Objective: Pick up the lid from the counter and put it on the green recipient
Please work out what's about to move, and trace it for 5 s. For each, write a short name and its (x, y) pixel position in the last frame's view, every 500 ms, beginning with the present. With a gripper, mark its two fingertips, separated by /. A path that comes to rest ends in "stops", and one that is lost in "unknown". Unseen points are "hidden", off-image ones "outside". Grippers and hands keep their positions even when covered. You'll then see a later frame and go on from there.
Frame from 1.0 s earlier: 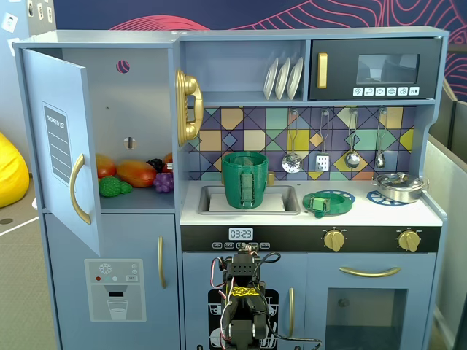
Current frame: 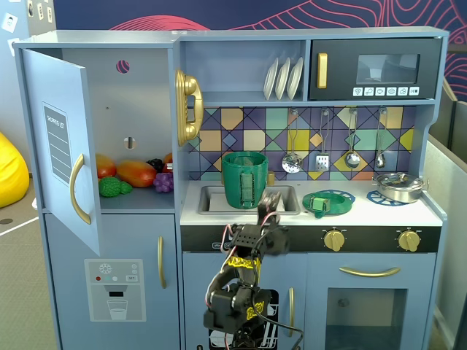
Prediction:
green plastic lid: (327, 203) (327, 203) (327, 203) (327, 203) (327, 203) (327, 203) (327, 202) (322, 185) (310, 147) (275, 135) (257, 142)
black robot gripper: (273, 222)/(279, 223) (288, 218)/(298, 219) (303, 213)/(317, 216) (317, 209)/(336, 212) (315, 205)/(333, 207) (314, 203)/(328, 205) (313, 202)/(326, 204) (309, 186)/(321, 188) (298, 151)/(309, 153) (269, 140)/(280, 142) (252, 145)/(264, 146)

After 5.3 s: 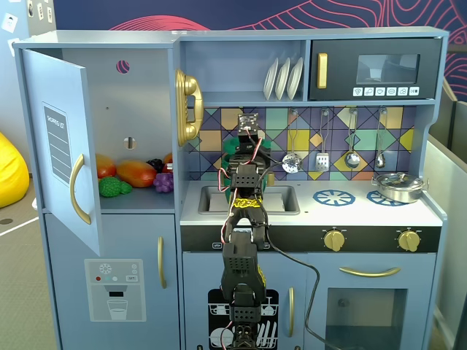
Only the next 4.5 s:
green plastic lid: (247, 146) (246, 149) (245, 153) (245, 156) stops
black robot gripper: (242, 148)/(254, 148) (242, 150)/(253, 150) (242, 154)/(253, 154) (242, 158)/(254, 158) (242, 159)/(259, 159) (243, 162)/(263, 162) (245, 187)/(262, 187) (248, 241)/(255, 241) (246, 255)/(251, 255) (245, 256)/(250, 256)

